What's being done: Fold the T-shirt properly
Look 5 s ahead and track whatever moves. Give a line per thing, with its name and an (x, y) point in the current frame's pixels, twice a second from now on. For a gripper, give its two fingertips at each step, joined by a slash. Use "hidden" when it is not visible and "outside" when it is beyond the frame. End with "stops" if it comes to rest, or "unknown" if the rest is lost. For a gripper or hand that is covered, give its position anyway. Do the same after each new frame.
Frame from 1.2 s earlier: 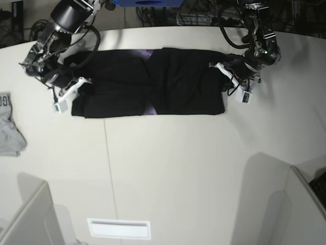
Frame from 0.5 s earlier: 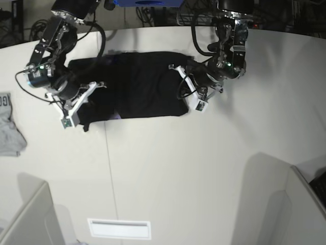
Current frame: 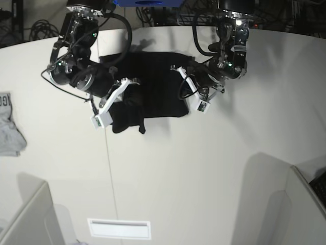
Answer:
black T-shirt with purple and orange print: (145, 88) (148, 87) (149, 86) (150, 86) (151, 86) (151, 85) (152, 85) (154, 84) stops
robot's left gripper: (179, 92)/(179, 92) (182, 90)/(182, 90) (188, 85)/(188, 85) (260, 82)/(260, 82) (282, 78)/(282, 78) (282, 78)/(282, 78) (282, 78)/(282, 78) (282, 79)/(282, 79) (256, 72)/(256, 72) (223, 94)/(201, 84) (195, 95)/(176, 87)
robot's right gripper: (137, 106)/(136, 107) (139, 103)/(137, 103) (139, 99)/(138, 98) (142, 98)/(140, 97) (157, 103)/(155, 103) (155, 98)/(153, 98) (170, 100)/(163, 99) (173, 111)/(165, 113) (141, 97)/(141, 97) (127, 96)/(127, 96) (110, 94)/(110, 94)

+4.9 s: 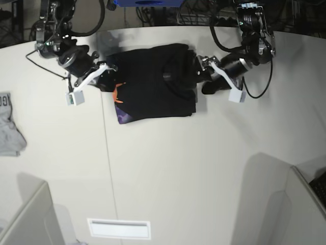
black T-shirt with purple and orange print: (154, 83) (154, 83) (161, 81) (168, 75) (165, 73) (160, 71) (160, 75) (161, 78) stops
robot's left gripper: (203, 94)/(184, 87) (187, 91)/(169, 86) (183, 92)/(181, 90) (182, 96)/(182, 92) (158, 89)/(159, 86) (160, 93)/(161, 90) (157, 113)/(164, 92) (158, 157)/(154, 133) (236, 95)/(236, 95) outside outside
robot's right gripper: (110, 94)/(110, 94) (110, 94)/(110, 94) (78, 93)/(78, 93) (64, 79)/(64, 79) (62, 71)/(62, 71) (62, 71)/(62, 71) (63, 71)/(63, 71) (62, 70)/(62, 70) (52, 50)/(52, 50) outside outside

